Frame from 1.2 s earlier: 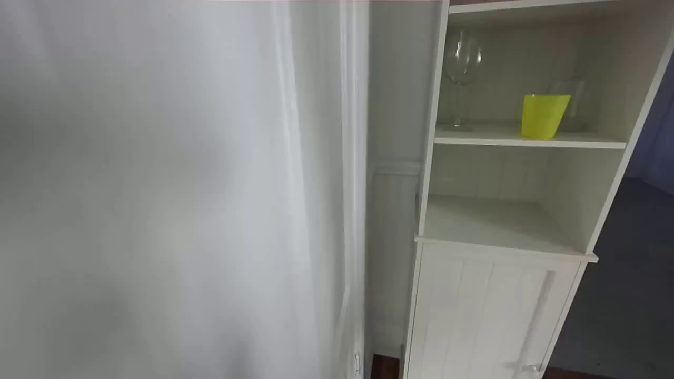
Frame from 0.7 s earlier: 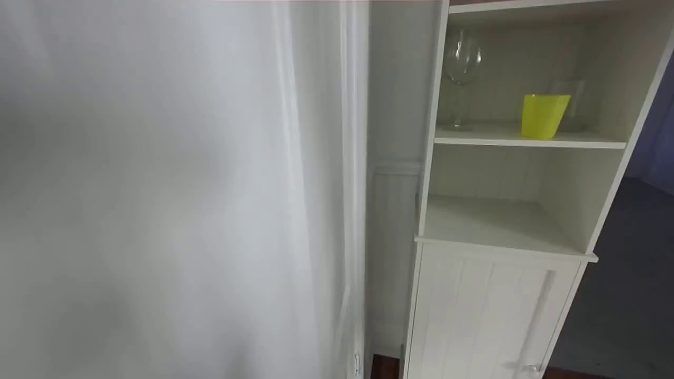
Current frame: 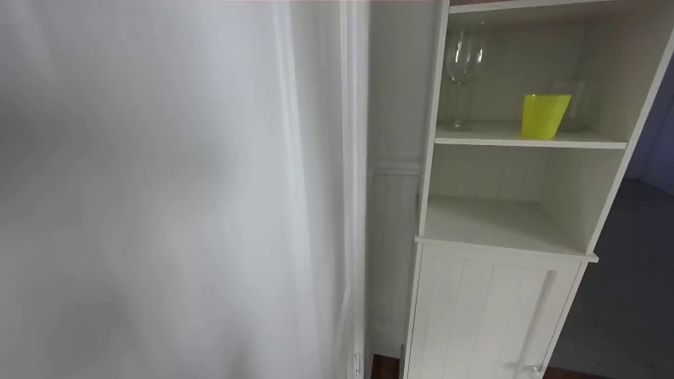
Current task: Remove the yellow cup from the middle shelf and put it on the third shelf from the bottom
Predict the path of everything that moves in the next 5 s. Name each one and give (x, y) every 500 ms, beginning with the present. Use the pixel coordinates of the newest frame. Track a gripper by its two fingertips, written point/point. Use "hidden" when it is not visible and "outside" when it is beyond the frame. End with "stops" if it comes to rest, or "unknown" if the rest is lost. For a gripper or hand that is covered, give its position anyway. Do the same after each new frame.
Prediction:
yellow cup: (544, 116) (544, 116) (544, 116) (544, 116) (544, 116) (544, 116) (544, 116) (544, 116) (545, 114) (555, 109) (589, 91)
gripper: outside outside (668, 91)/(613, 61) (619, 107)/(573, 78) (595, 117)/(554, 87) (587, 126)/(549, 97) (585, 126)/(550, 96) (581, 128)/(547, 98) (571, 128)/(549, 109) (565, 122)/(561, 119) (607, 105)/(604, 104)

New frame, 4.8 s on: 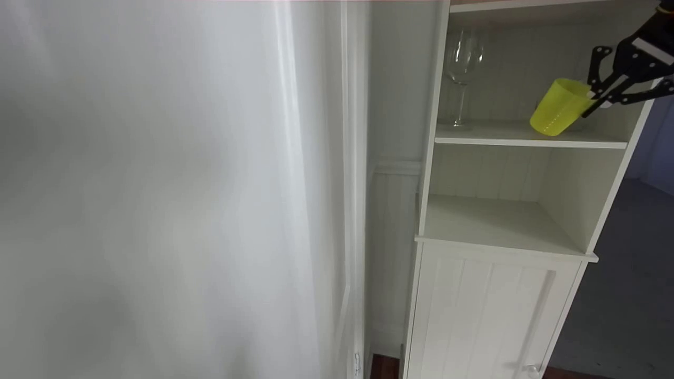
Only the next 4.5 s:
yellow cup: (561, 106) (628, 68) (660, 26) hidden hidden hidden hidden hidden hidden hidden
gripper: (582, 117)/(580, 115) (665, 74)/(662, 72) outside outside outside outside outside outside outside outside

